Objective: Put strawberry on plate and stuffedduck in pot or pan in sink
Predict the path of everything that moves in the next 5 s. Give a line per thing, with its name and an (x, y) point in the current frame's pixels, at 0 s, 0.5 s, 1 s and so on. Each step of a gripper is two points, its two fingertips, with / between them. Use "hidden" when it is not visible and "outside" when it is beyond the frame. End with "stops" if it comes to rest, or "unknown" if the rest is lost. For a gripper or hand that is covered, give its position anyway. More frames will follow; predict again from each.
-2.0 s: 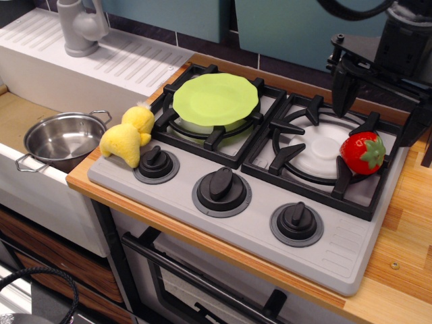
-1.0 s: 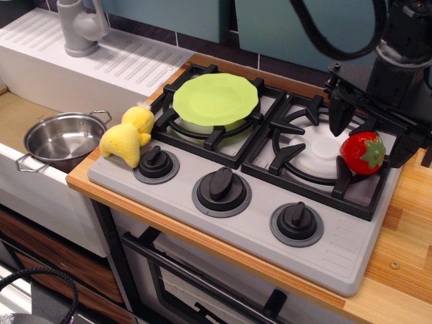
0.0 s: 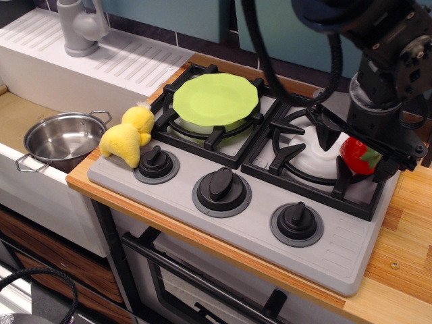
red toy strawberry: (362, 153) (366, 154) (370, 155) (369, 157) (370, 152) (338, 97) (301, 57) (256, 80) (226, 78) (218, 77) (228, 85)
black robot gripper: (325, 150)/(378, 182) (332, 154)/(386, 184) (338, 157)/(394, 187) (338, 161)/(388, 190) (339, 157)/(387, 185) (309, 100)/(352, 129) (275, 59)/(309, 86) (232, 84)/(262, 111) (205, 82)/(231, 108) (195, 83)/(220, 108) (203, 85)/(233, 114)

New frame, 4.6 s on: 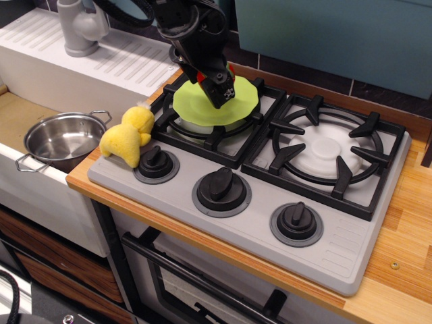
red toy strawberry: (216, 77) (232, 87) (243, 90) (244, 85) stops
yellow stuffed duck: (128, 136) (128, 136) (128, 136) (128, 136) (128, 136) (128, 136) (128, 136) (128, 136) (128, 137) (127, 139) (124, 144)
black robot gripper: (193, 83)/(218, 108) (206, 85)/(237, 115) (216, 77)/(252, 109) (232, 59)/(268, 92) (230, 61)/(264, 94) (209, 61)/(244, 93) (171, 69)/(210, 100) (133, 85)/(171, 113) (113, 100)/(151, 125) (100, 114)/(136, 137) (113, 126)/(146, 146)

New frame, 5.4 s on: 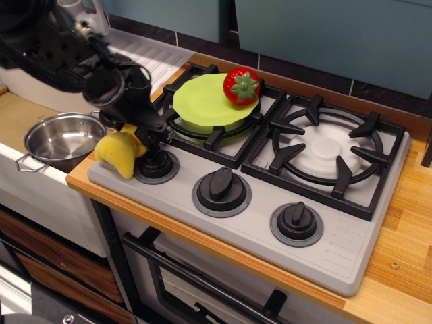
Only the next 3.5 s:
yellow stuffed duck: (124, 147) (106, 98) (91, 80) (65, 100) (59, 126) (66, 134) stops
black robot gripper: (120, 132)/(152, 150) (106, 82)/(140, 108) (94, 68)/(124, 90) (67, 85)/(97, 105) (60, 110)/(88, 128) (65, 115)/(92, 133) (51, 103)/(83, 126) (38, 59)/(67, 81)

